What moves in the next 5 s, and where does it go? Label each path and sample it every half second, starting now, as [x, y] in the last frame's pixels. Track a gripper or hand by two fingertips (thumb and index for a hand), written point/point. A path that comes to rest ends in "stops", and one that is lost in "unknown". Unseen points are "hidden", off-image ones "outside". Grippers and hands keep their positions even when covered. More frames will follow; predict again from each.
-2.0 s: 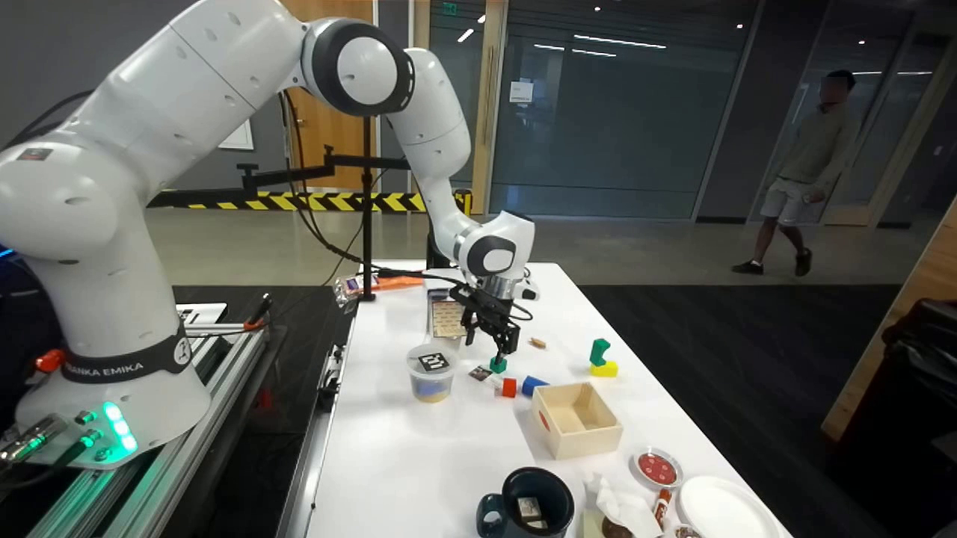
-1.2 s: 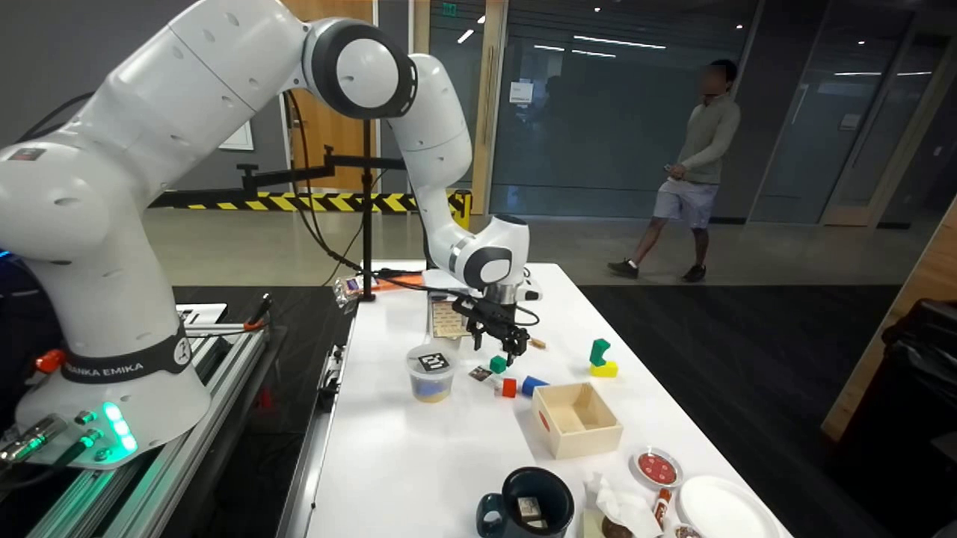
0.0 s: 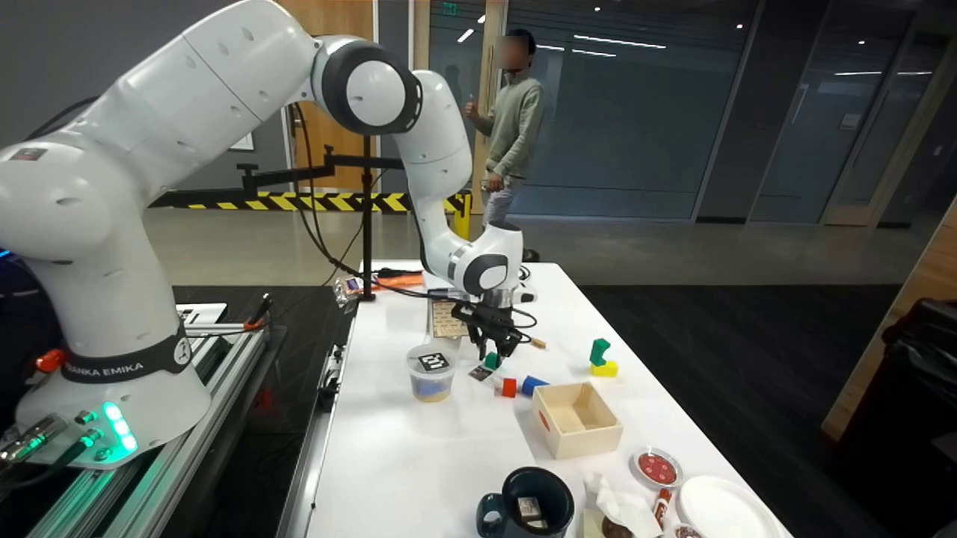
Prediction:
green cube: [492, 360] [491, 358] [503, 350] [521, 339] [539, 329] [553, 320] [565, 313] [559, 318] [556, 335] [565, 331] [578, 316]
hand on the left: [470, 102]/[465, 108] outside outside outside outside outside [85, 82]/[60, 78] [34, 88]/[15, 81] outside outside outside
hand on the right: [484, 182]/[486, 190] outside outside outside outside outside [114, 82]/[127, 81] [135, 67]/[147, 64] outside outside outside
gripper: [500, 365]/[483, 358] [498, 363]/[487, 359] [502, 362]/[491, 358] [513, 361]/[502, 357] [549, 333]/[538, 330] [563, 326]/[551, 324] [581, 315]/[569, 313] [566, 322]/[555, 319] [562, 342]/[551, 337] [571, 342]/[560, 337] [587, 321]/[575, 317]

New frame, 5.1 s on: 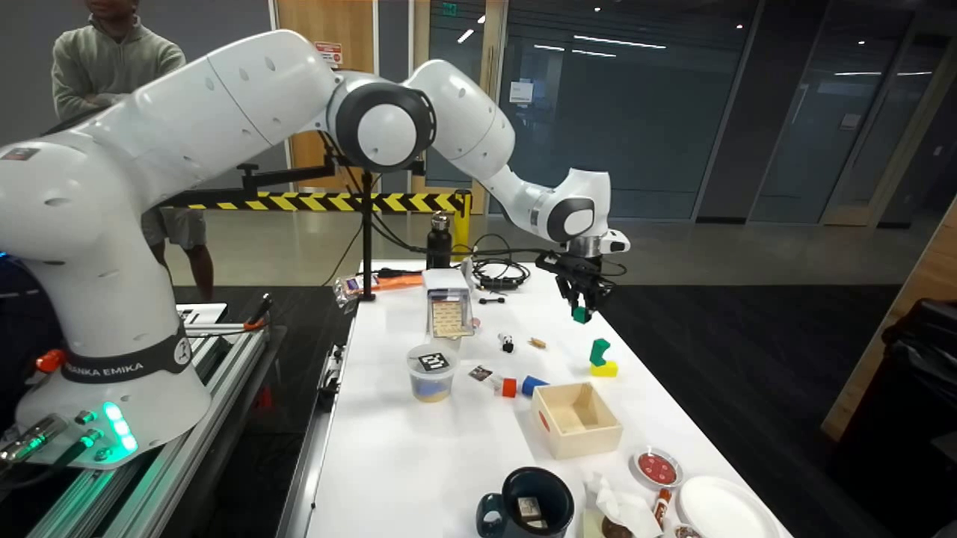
green cube: [580, 314] [583, 314] [585, 315] [590, 317] [604, 317] [607, 314] [601, 312] [603, 321] [600, 320] [597, 324] [594, 329]
hand on the left: outside outside outside outside outside [81, 57]/[72, 63] [82, 55]/[81, 72] [45, 44]/[37, 49] [51, 49]/[32, 47] [65, 52]/[40, 47] [79, 55]/[49, 48]
gripper: [588, 320]/[577, 316] [590, 320]/[578, 315] [592, 320]/[580, 316] [597, 324]/[585, 320] [617, 323]/[605, 318] [616, 320]/[604, 316] [609, 319]/[597, 315] [611, 328]/[599, 323] [608, 327]/[597, 322] [604, 331]/[593, 327] [601, 335]/[589, 330]

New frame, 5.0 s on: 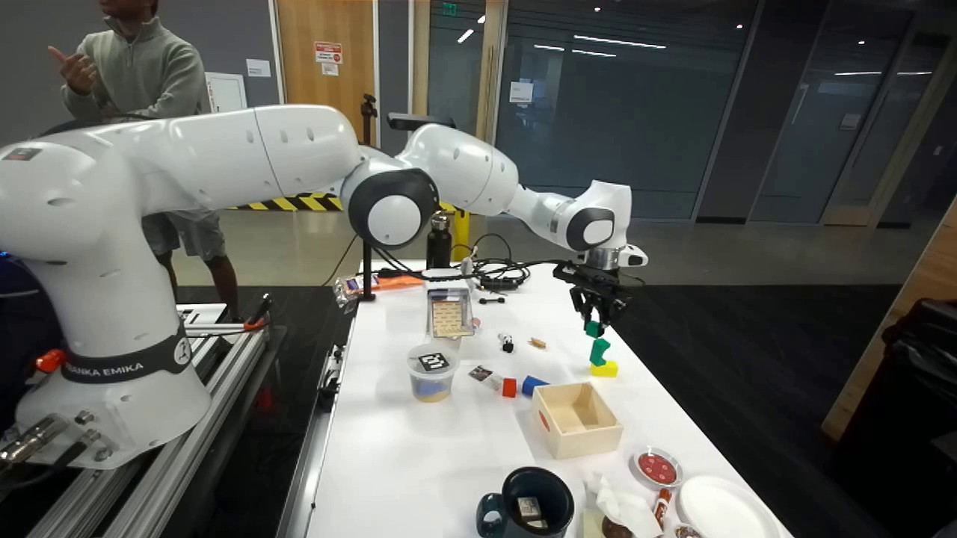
green cube: [594, 329] [598, 322] [598, 325] [601, 326] [603, 325] [604, 322] [600, 321] [597, 326] [597, 328] [606, 323] [614, 318]
hand on the left: [79, 55]/[49, 48] [34, 8]/[14, 11] [24, 4]/[7, 12] [28, 6]/[9, 7] [35, 8]/[14, 3] [38, 8]/[18, 3] [36, 6]/[14, 2] [37, 6]/[16, 2] [59, 19]/[56, 12] [63, 25]/[67, 19] [92, 23]/[89, 14]
hand on the right: outside [103, 105]/[94, 111] [107, 103]/[98, 108] [102, 102]/[92, 108] [97, 102]/[86, 107] [94, 102]/[84, 106] [92, 101]/[83, 106] [93, 100]/[84, 106] [109, 103]/[100, 108] [116, 106]/[107, 110] [124, 56]/[112, 53]
gripper: [601, 335]/[589, 330] [605, 328]/[593, 324] [606, 332]/[594, 328] [608, 333]/[595, 329] [611, 331]/[599, 327] [613, 329]/[601, 325] [609, 327]/[597, 323] [606, 332]/[594, 328] [605, 334]/[593, 330] [614, 330]/[602, 326] [624, 322]/[612, 319]

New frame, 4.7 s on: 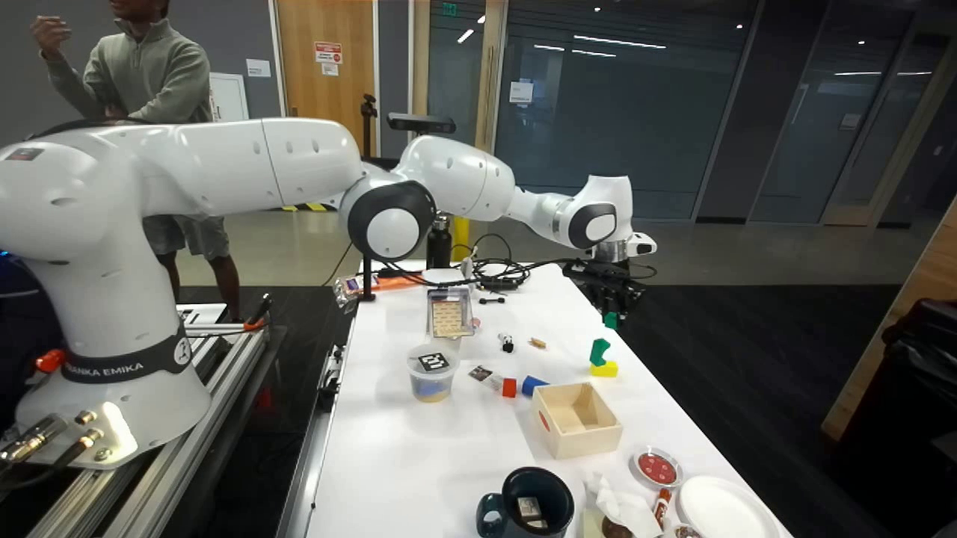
hand on the left: [60, 25]/[63, 19] [107, 21]/[102, 11] outside outside outside outside outside outside outside outside outside
hand on the right: [115, 106]/[106, 111] [129, 30]/[115, 24] [188, 108]/[209, 118] [212, 101]/[233, 111] [205, 112]/[194, 117] outside outside outside outside outside [265, 114]/[275, 117]
gripper: [620, 326]/[608, 322] [625, 322]/[612, 318] [627, 323]/[614, 320] [636, 317]/[623, 314] [633, 317]/[620, 314] [618, 314]/[605, 311] [607, 321]/[595, 317] [609, 320]/[597, 316] [606, 330]/[594, 326] stops

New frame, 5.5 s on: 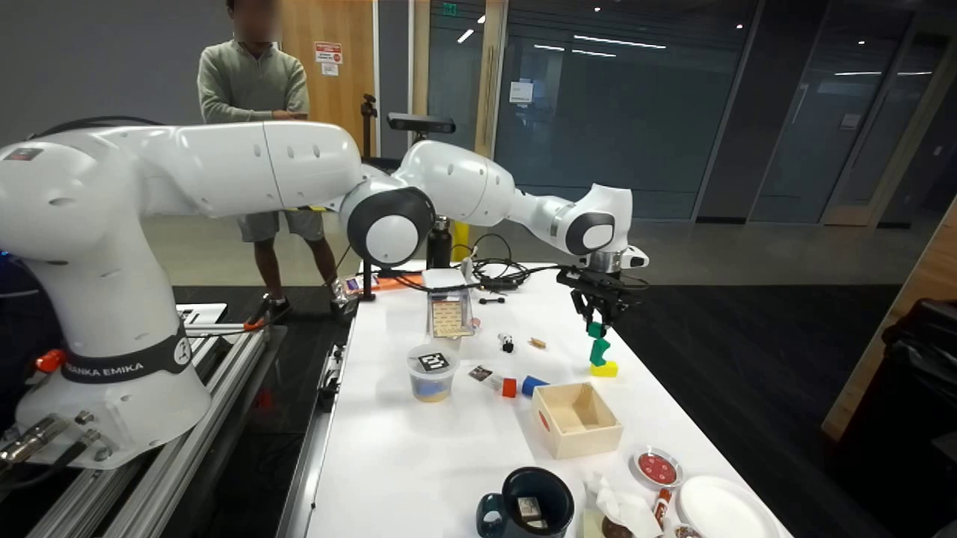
green cube: [595, 329] [599, 332] [598, 333] [598, 334] [588, 356] [601, 378] stops
hand on the right: [290, 111]/[305, 115] [334, 120]/[347, 125] [345, 122]/[359, 127] stops
gripper: [603, 335]/[591, 331] [608, 338]/[596, 333] [607, 339]/[595, 335] [606, 340]/[593, 336] [609, 341]/[590, 334] [617, 340]/[583, 328] [594, 363]/[562, 348] stops

